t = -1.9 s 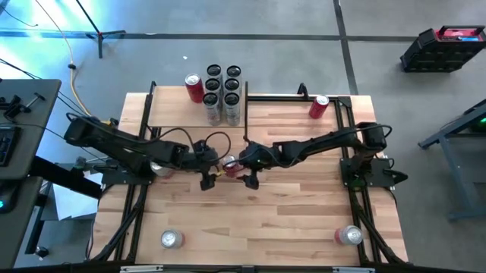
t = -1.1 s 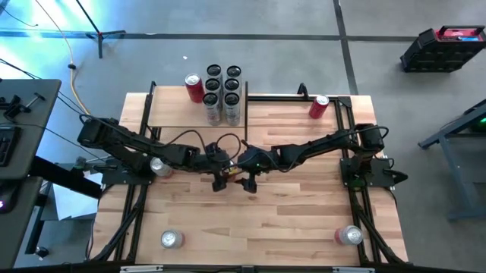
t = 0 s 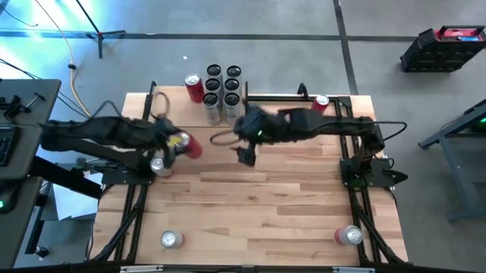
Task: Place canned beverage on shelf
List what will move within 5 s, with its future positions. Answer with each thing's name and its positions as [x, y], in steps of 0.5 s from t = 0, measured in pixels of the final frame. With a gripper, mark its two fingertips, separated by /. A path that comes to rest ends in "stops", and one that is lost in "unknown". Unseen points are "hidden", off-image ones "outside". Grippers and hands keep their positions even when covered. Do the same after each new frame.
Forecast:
red soda can: [189, 145] [183, 117] [187, 104] [188, 102] [192, 102] stops
robot's left gripper: [188, 134]/[192, 148] [180, 106]/[189, 119] [182, 91]/[194, 101] [185, 90]/[197, 98] stops
robot's right gripper: [232, 148]/[237, 128] [234, 96]/[247, 77] [244, 106]/[256, 88] [246, 103]/[257, 84] stops

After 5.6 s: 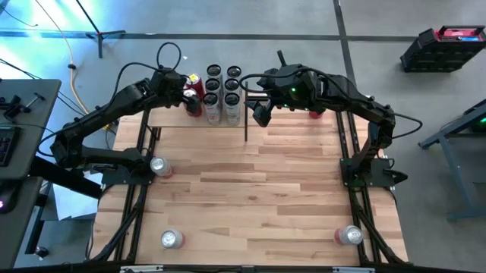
robot's left gripper: [186, 90]/[201, 99] [178, 78]/[195, 85] [183, 82]/[199, 87] [186, 80]/[202, 86] [185, 80]/[201, 85] [187, 80]/[200, 84] [189, 79]/[203, 83] [189, 78]/[203, 82] [190, 74]/[204, 78] [189, 73]/[203, 76] [189, 71]/[204, 74]

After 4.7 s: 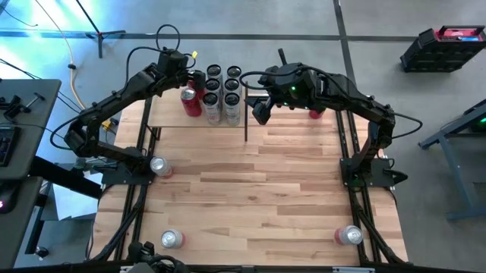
robot's left gripper: [189, 71]/[204, 74] [190, 71]/[204, 74] [187, 68]/[201, 72] [174, 75]/[185, 82] [163, 105]/[172, 115] [177, 107]/[187, 116] [183, 103]/[194, 111] [185, 98]/[196, 105] [187, 97]/[199, 103] stops

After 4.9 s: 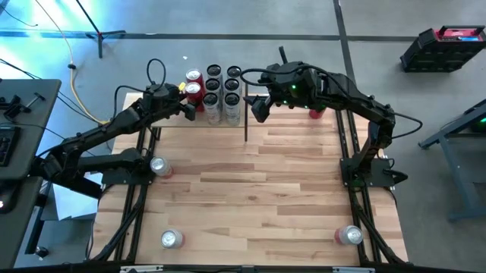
robot's left gripper: [189, 95]/[200, 101] [189, 94]/[201, 101] [189, 94]/[200, 101] [186, 93]/[198, 99] [185, 92]/[197, 98] [172, 80]/[184, 89] [168, 81]/[177, 92] [166, 88]/[173, 100] [164, 96]/[176, 107] [171, 80]/[185, 88] [178, 81]/[192, 88]
robot's right gripper: [245, 98]/[258, 82] [244, 98]/[257, 83] [244, 100]/[256, 84] [244, 102]/[256, 85] [244, 102]/[256, 85] [244, 101]/[255, 85] [267, 80]/[282, 67] [291, 73]/[309, 70] [282, 76]/[300, 72] [275, 90]/[293, 83] [273, 93]/[290, 85]

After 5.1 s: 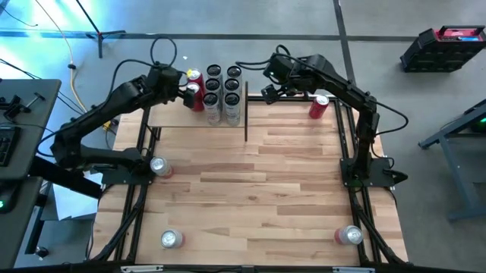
robot's left gripper: [179, 83]/[193, 90] [169, 83]/[184, 90] [174, 84]/[189, 91] [176, 85]/[191, 92] [165, 84]/[181, 91] [156, 82]/[173, 88] [149, 91]/[166, 98] [161, 91]/[176, 97] [169, 92]/[184, 98] [170, 100]/[184, 107] [183, 102]/[197, 110]
robot's right gripper: [273, 93]/[290, 85] [272, 93]/[289, 86] [271, 93]/[289, 85] [270, 94]/[287, 87] [269, 96]/[286, 88] [269, 97]/[285, 88] [269, 98]/[284, 87] [266, 103]/[281, 91] stops

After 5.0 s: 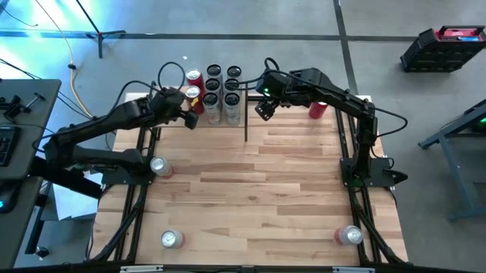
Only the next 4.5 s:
robot's left gripper: [183, 102]/[197, 110] [186, 98]/[200, 105] [180, 85]/[195, 91] [178, 83]/[193, 87] [172, 82]/[187, 85] [173, 80]/[188, 83] [178, 82]/[192, 86] [175, 81]/[190, 86] [174, 80]/[189, 85] [158, 85]/[174, 89]

